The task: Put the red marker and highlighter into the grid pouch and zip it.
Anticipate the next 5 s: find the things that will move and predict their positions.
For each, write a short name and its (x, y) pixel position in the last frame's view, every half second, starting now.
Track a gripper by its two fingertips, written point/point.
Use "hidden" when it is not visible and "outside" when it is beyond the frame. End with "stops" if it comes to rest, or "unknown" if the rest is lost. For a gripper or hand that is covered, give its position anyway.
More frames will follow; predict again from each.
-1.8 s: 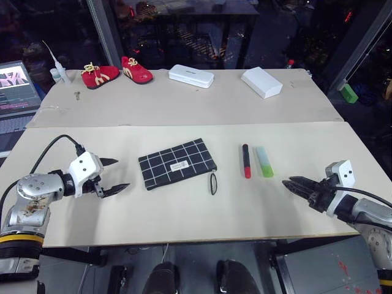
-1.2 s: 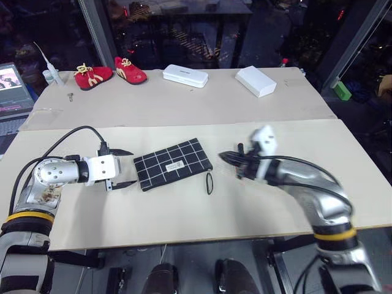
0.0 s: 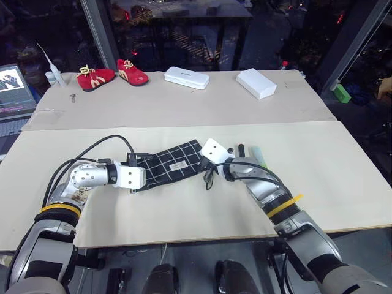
black grid pouch: (174, 165) (174, 164) (174, 164) (176, 161) (177, 154) (173, 150) (175, 152) (175, 152) (177, 151) (178, 151) (181, 151)
left gripper: (154, 155)/(156, 182) (159, 163)/(161, 181) (163, 172)/(167, 180) (167, 173)/(169, 176) (167, 165)/(169, 167) (164, 161)/(166, 164) (165, 163)/(167, 166) (166, 163)/(168, 166) (167, 162)/(169, 165) (169, 161)/(171, 165) (172, 161)/(173, 164)
right gripper: (201, 164)/(198, 167) (201, 164)/(198, 167) (200, 164)/(197, 168) (200, 163)/(194, 170) (217, 144)/(205, 152) (219, 145)/(206, 152) (210, 148)/(204, 151) (208, 149)/(205, 152) (180, 162)/(178, 165) (184, 167)/(181, 174) (207, 165)/(202, 179)

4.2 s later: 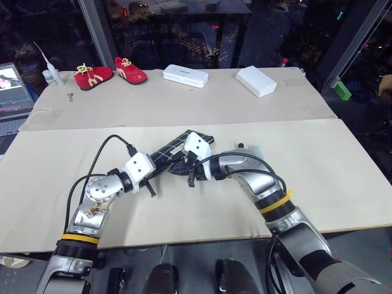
black grid pouch: (177, 151) (179, 151) (181, 151) (181, 151) (180, 152) (180, 153) (182, 153) (184, 155) (184, 156) (184, 159) (186, 159)
green highlighter: (260, 161) hidden hidden hidden (260, 161) (261, 146) (257, 134) (230, 149) (221, 152) (199, 161) hidden
left gripper: (168, 162)/(170, 165) (170, 161)/(172, 164) (172, 161)/(174, 164) (171, 162)/(173, 165) (171, 163)/(173, 166) (171, 163)/(173, 166) (172, 164)/(174, 167) (173, 164)/(175, 167) stops
right gripper: (170, 168)/(168, 171) (193, 166)/(189, 176) (217, 163)/(210, 178) (241, 160)/(230, 170) (265, 157)/(249, 161) (263, 144)/(252, 148) (256, 134)/(250, 139) (232, 145)/(228, 154) (220, 147)/(217, 157) (198, 155)/(194, 165) (222, 140)/(215, 152)

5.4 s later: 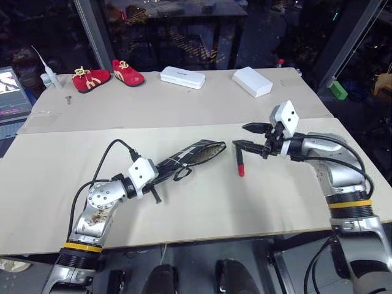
red and black marker: (243, 160) (243, 160) (243, 160) (249, 155) (235, 152) (221, 149) (193, 156) (191, 156) (190, 160) (190, 157) hidden
right gripper: (241, 127)/(232, 142) (252, 146)/(237, 151) (247, 156)/(233, 159) (250, 153)/(244, 157) (235, 150)/(231, 155) (220, 147)/(218, 152) (196, 151)/(194, 162) (212, 129)/(211, 153) (226, 160)/(220, 179) (197, 167)/(184, 176) (184, 168)/(182, 171)

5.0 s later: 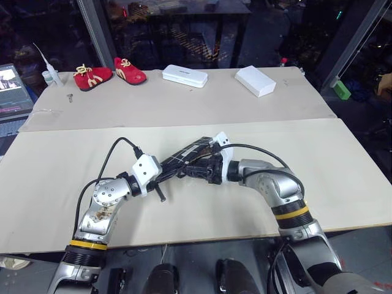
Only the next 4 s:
black grid pouch: (190, 155) (192, 155) (194, 155) (195, 155) (195, 154) (197, 159) (204, 166) (203, 168) (200, 175)
left gripper: (179, 162)/(181, 165) (181, 162)/(182, 165) (181, 162)/(183, 165) (181, 162)/(183, 165) (181, 162)/(183, 165) (181, 166)/(182, 169) (183, 168)/(184, 172) (183, 161)/(186, 177) (173, 164)/(181, 179)
right gripper: (184, 168)/(182, 171) (199, 163)/(197, 166) (230, 156)/(228, 158) (254, 153)/(250, 158) (266, 165)/(259, 176) (273, 185)/(263, 198) (273, 188)/(262, 201) (276, 185)/(264, 197) (278, 178)/(266, 190)

